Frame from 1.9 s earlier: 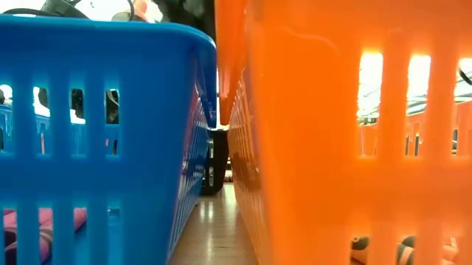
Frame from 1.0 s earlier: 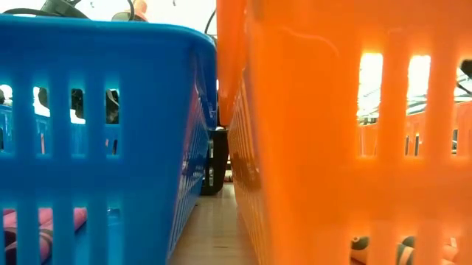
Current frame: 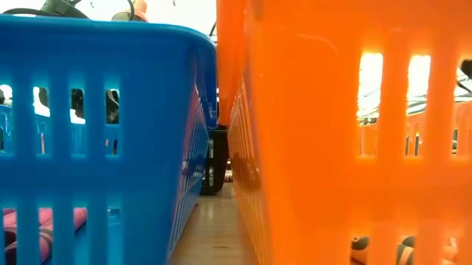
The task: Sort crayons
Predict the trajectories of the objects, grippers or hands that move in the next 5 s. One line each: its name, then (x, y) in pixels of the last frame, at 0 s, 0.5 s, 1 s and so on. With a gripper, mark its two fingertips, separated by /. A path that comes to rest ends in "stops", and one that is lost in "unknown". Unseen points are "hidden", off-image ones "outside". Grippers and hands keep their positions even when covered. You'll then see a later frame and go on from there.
right gripper: (218, 173)/(240, 173) (220, 173)/(234, 173) (221, 169)/(233, 169) (212, 135)/(225, 135) (201, 92)/(214, 92) (183, 43)/(202, 45) (155, 37)/(182, 43) (123, 92)/(149, 95) (74, 147)/(103, 147) (166, 87)/(195, 87) (221, 52)/(251, 52)

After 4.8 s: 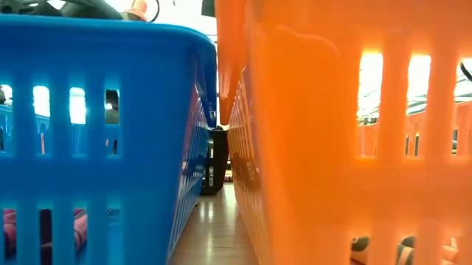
left gripper: (114, 85)/(144, 85) (136, 107)/(165, 107) (157, 130)/(186, 130) (173, 149)/(201, 149) (180, 162)/(204, 162) (186, 168)/(205, 168) (188, 155)/(203, 155) (190, 122)/(204, 122) (196, 84)/(211, 84) (210, 63)/(226, 63) (229, 61)/(247, 61)

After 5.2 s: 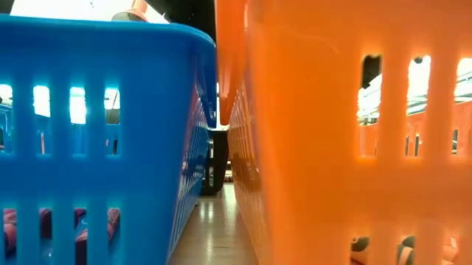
left gripper: (236, 63)/(254, 63) (236, 70)/(262, 70) (232, 70)/(262, 70) (225, 85)/(254, 85) (223, 119)/(252, 119) (223, 149)/(251, 149) (227, 165)/(249, 165) (231, 172)/(244, 172) (232, 150)/(243, 150) (232, 105)/(246, 105) (239, 79)/(254, 79)

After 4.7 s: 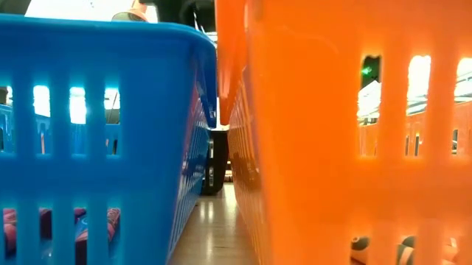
left gripper: (232, 85)/(247, 85) (243, 75)/(258, 75) (254, 66)/(269, 66) (246, 68)/(273, 68) (239, 81)/(268, 81) (236, 110)/(265, 110) (236, 145)/(263, 145) (236, 165)/(260, 165) (238, 172)/(253, 172) (238, 155)/(250, 155) (236, 127)/(249, 127)

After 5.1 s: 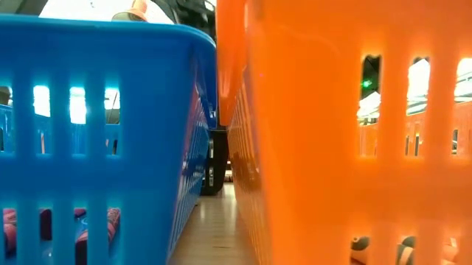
pink crayon: (97, 231) (97, 231) (97, 231) (97, 231) (97, 231) (97, 231) (97, 231) (96, 233) (90, 237) (73, 235) (64, 233)
left gripper: (236, 121)/(249, 121) (204, 107)/(223, 107) (173, 93)/(198, 93) (151, 85)/(180, 85) (166, 106)/(196, 106) (182, 128)/(211, 128) (184, 147)/(212, 147) (181, 162)/(206, 162) (183, 168)/(204, 168) (187, 169)/(201, 169) (193, 149)/(206, 149)

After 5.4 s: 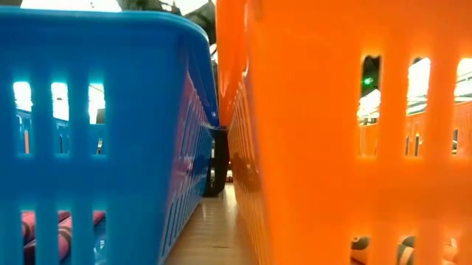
blue plastic basket: (86, 141) (86, 141) (86, 141) (86, 141) (86, 141) (86, 141) (86, 141) (86, 141) (86, 141) (84, 140) (72, 136)
pink crayon: (64, 233) (64, 233) (64, 233) (64, 233) (64, 233) (64, 233) (64, 233) (64, 233) (64, 233) (62, 233) (38, 240)
left gripper: (199, 121)/(212, 121) (204, 58)/(221, 58) (175, 22)/(198, 22) outside (273, 74)/(302, 74) (275, 80)/(309, 80) (272, 93)/(307, 93) (261, 108)/(293, 108) (247, 121)/(277, 121) (225, 147)/(254, 147) (214, 158)/(243, 158)

